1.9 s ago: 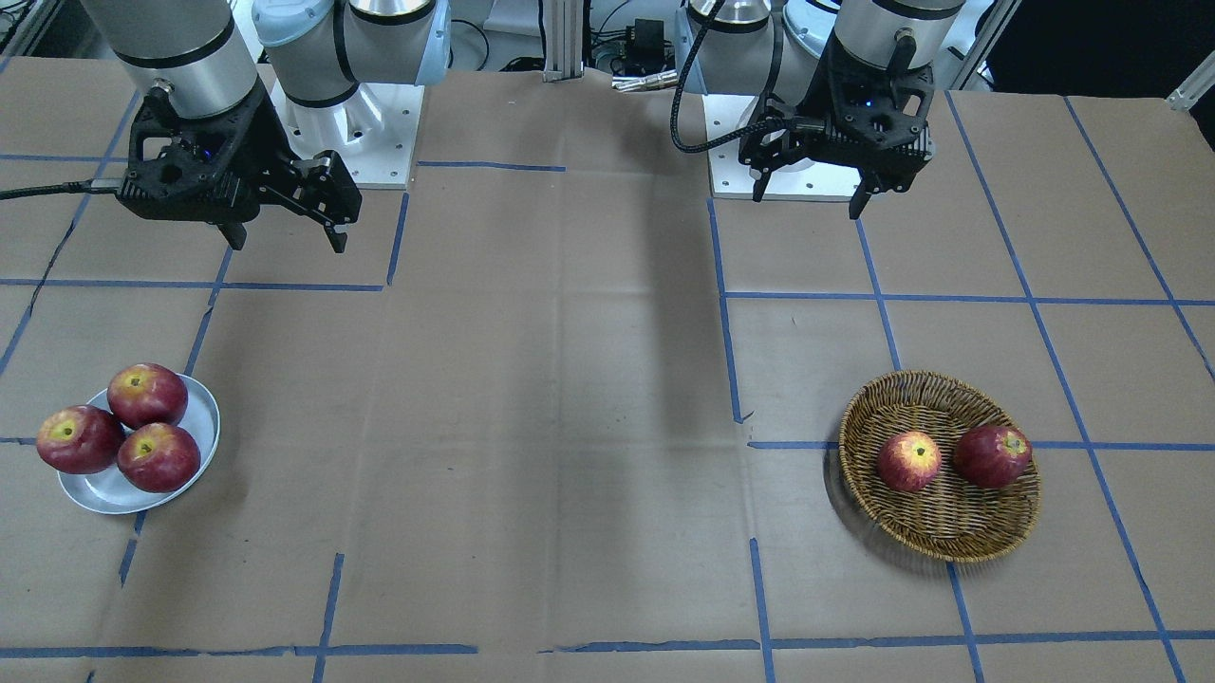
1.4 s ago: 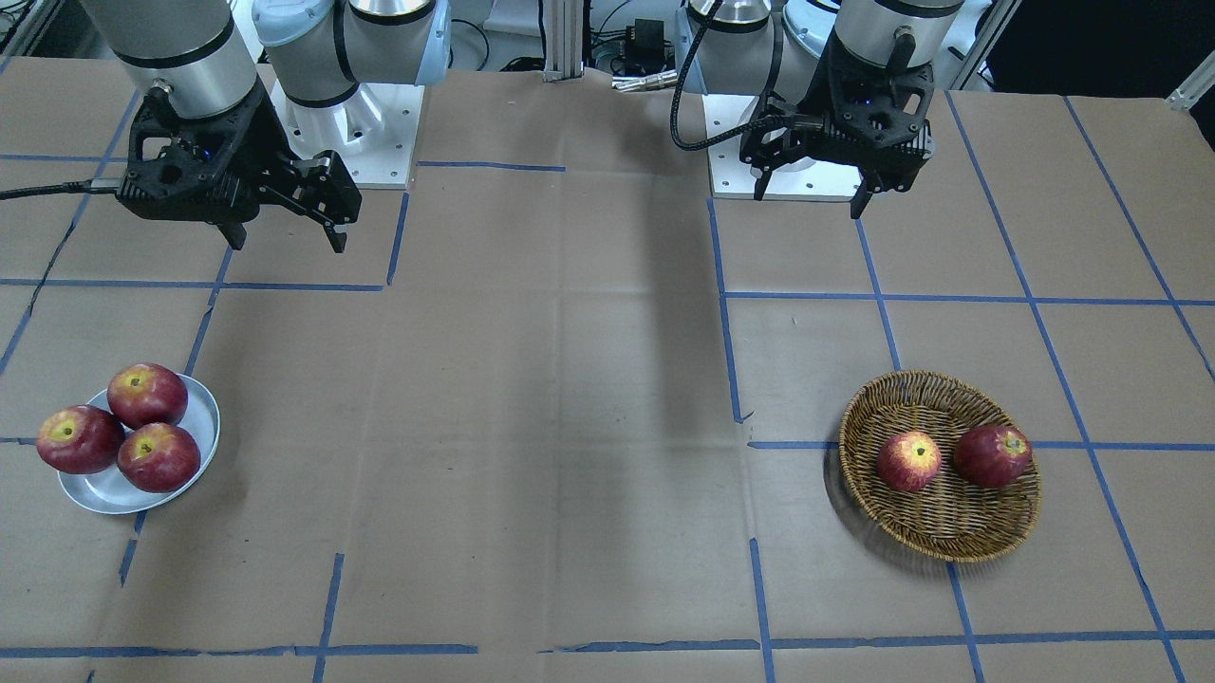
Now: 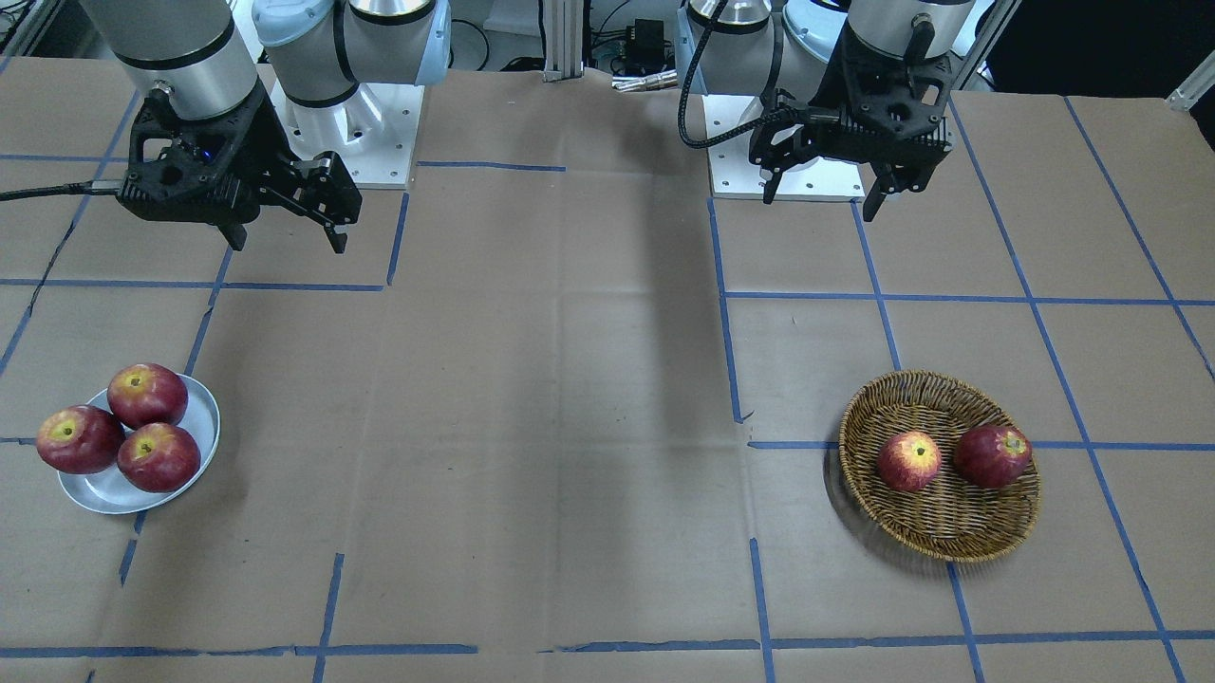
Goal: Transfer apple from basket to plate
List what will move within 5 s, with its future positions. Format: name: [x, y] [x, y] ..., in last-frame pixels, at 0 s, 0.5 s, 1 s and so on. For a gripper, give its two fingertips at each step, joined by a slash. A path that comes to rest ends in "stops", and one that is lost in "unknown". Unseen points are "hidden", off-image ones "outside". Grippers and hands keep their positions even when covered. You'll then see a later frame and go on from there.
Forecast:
red-yellow apple: [909, 459] [909, 459] [909, 459] [909, 459] [909, 459] [909, 459] [909, 459] [907, 462] [818, 448] [687, 428] [611, 426]
robot's left gripper: [859, 225]/[769, 209] [862, 289]/[779, 273] [918, 374]/[839, 361] [952, 445]/[875, 431] [948, 463]/[875, 449] [934, 463]/[868, 450] [929, 465]/[865, 452] [926, 471]/[881, 464] [841, 453]/[795, 451] [659, 419]/[614, 420] [582, 416]/[537, 414]

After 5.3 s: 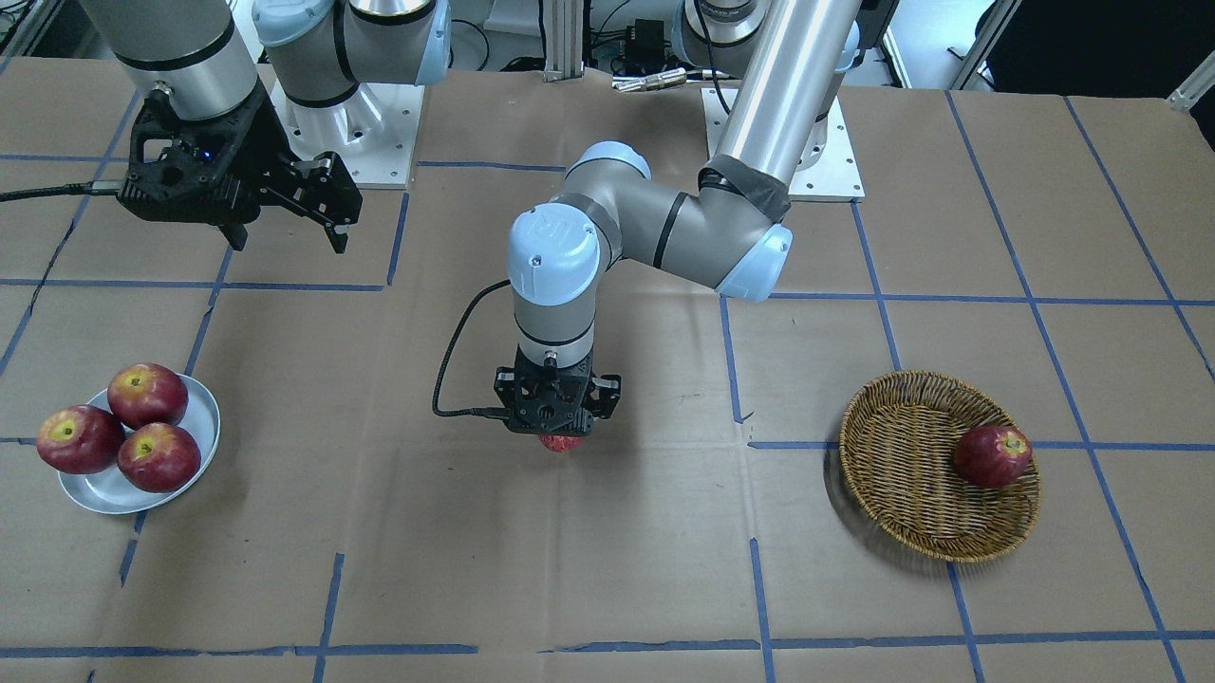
robot's left gripper: [581, 426]/[537, 423] [576, 447]/[532, 443] [584, 444]/[525, 440] [610, 400]/[535, 394] [754, 261]/[665, 254] [855, 164]/[766, 159] [857, 183]/[776, 179] [859, 188]/[779, 184] stops
robot's right gripper: [339, 246]/[248, 243] [339, 246]/[248, 243] [339, 246]/[248, 243] [339, 246]/[248, 243] [338, 245]/[246, 242] [351, 262]/[260, 258] [456, 306]/[368, 299] [567, 374]/[488, 364] [590, 426]/[518, 415] [587, 443]/[520, 434] [579, 450]/[530, 443]

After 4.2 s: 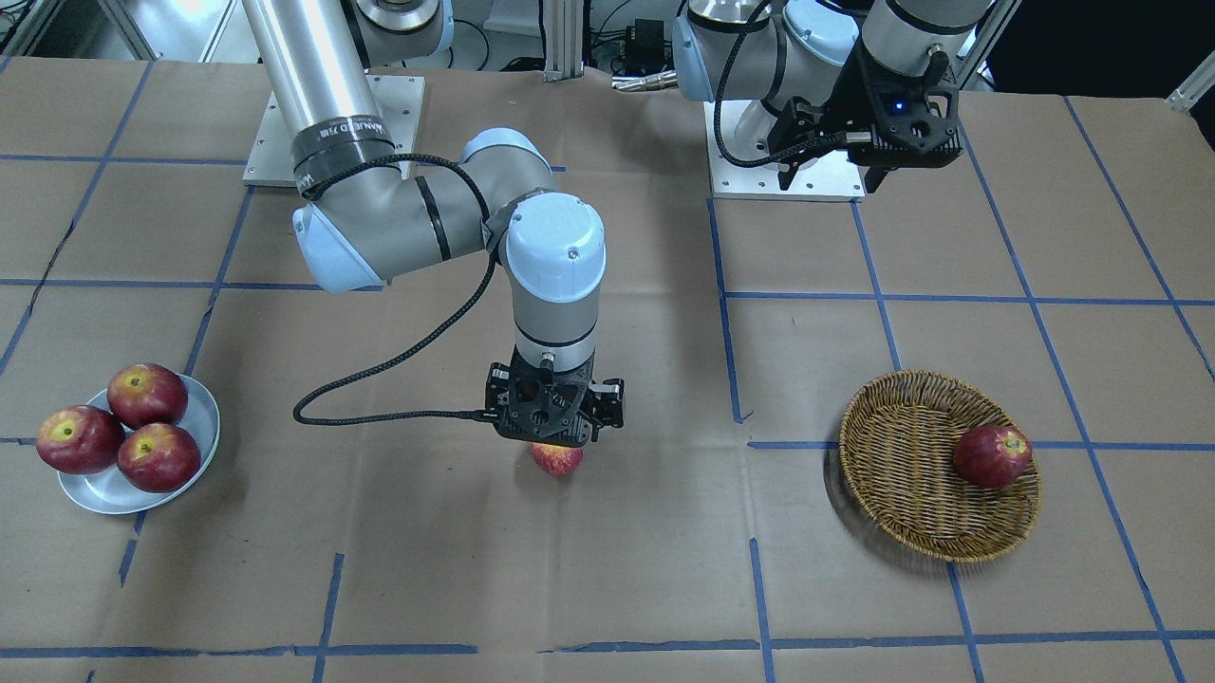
red-yellow apple: [556, 446] [556, 446] [556, 446] [426, 413] [265, 373] [124, 362] [95, 371] [95, 385] [95, 399] stops
robot's right gripper: [589, 438]/[519, 429] [584, 447]/[525, 438] [575, 451]/[532, 445] [520, 420]/[473, 415] [316, 373]/[260, 369] [157, 363]/[99, 361] [128, 384]/[75, 384] [138, 399]/[88, 399] [131, 402]/[82, 402] [127, 411]/[69, 410] [119, 408]/[34, 406]

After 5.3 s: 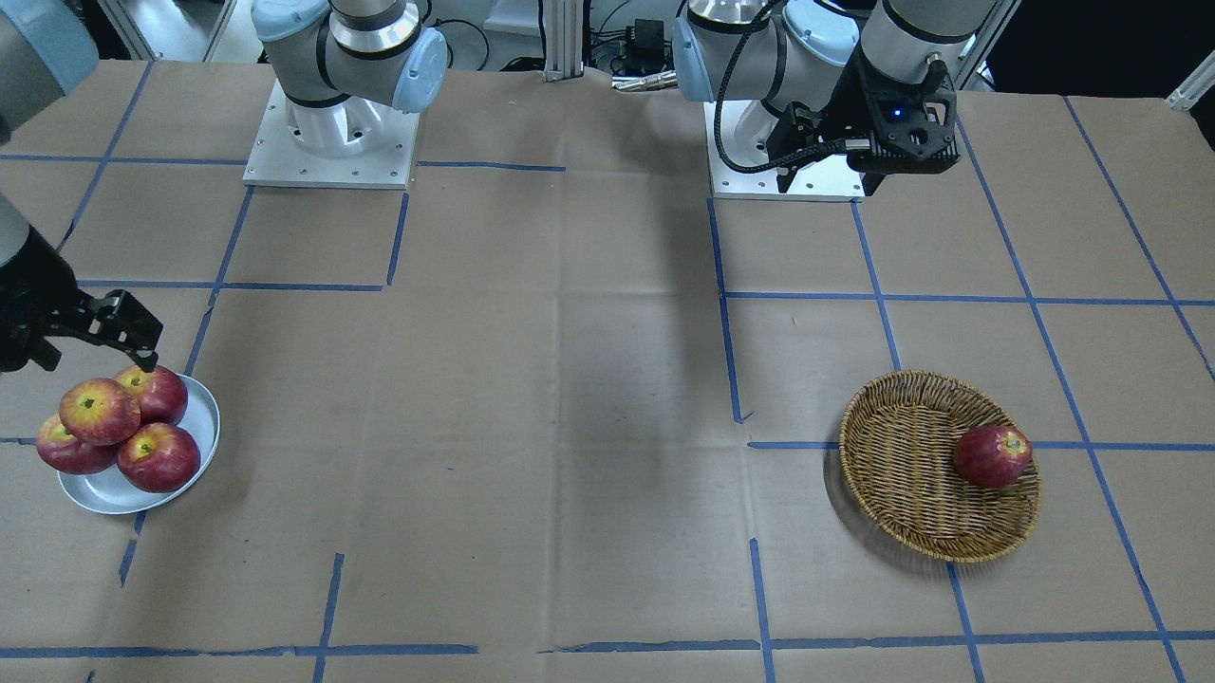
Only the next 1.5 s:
robot's right gripper: [150, 366]/[60, 365] [266, 284]/[174, 278] [328, 249]/[236, 247] [338, 248]/[246, 247]

